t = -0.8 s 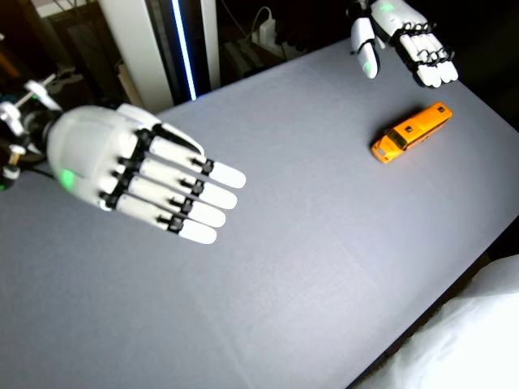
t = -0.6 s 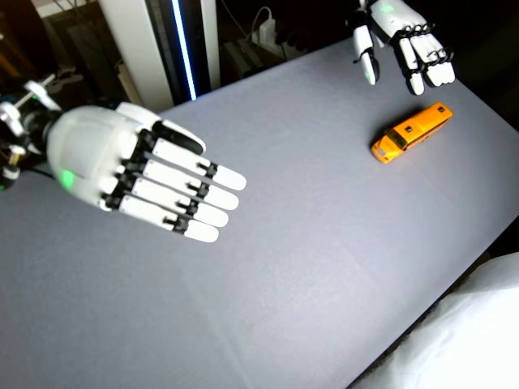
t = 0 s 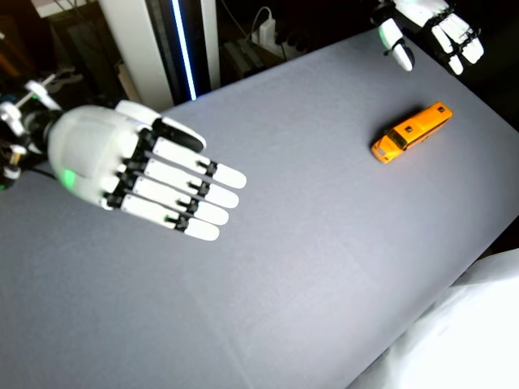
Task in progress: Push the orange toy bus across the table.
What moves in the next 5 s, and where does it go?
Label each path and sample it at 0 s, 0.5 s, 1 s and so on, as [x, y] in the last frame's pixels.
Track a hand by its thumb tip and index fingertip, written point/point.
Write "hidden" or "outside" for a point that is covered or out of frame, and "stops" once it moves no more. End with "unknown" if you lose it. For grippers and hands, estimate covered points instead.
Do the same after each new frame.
orange toy bus: [412, 132] [412, 132] [412, 132] [412, 132] [412, 132] [408, 135] [387, 148] [348, 171] [310, 193] [273, 214] [241, 233]
left robot hand: [203, 148]/[243, 182] [202, 152]/[244, 182] [205, 139]/[247, 179] [208, 126]/[251, 174] [211, 121]/[254, 169] [211, 121]/[254, 169] [211, 121]/[253, 169] [210, 121]/[252, 169] [206, 110]/[250, 156] [201, 94]/[246, 138] [196, 79]/[243, 122]
right robot hand: [409, 69]/[459, 72] [420, 68]/[468, 71] [415, 78]/[457, 84] [410, 87]/[448, 96] [410, 92]/[448, 102] [405, 95]/[445, 106] [389, 103]/[429, 119] [386, 93]/[430, 109] [382, 79]/[433, 93] [376, 69]/[431, 79] [370, 59]/[429, 66]

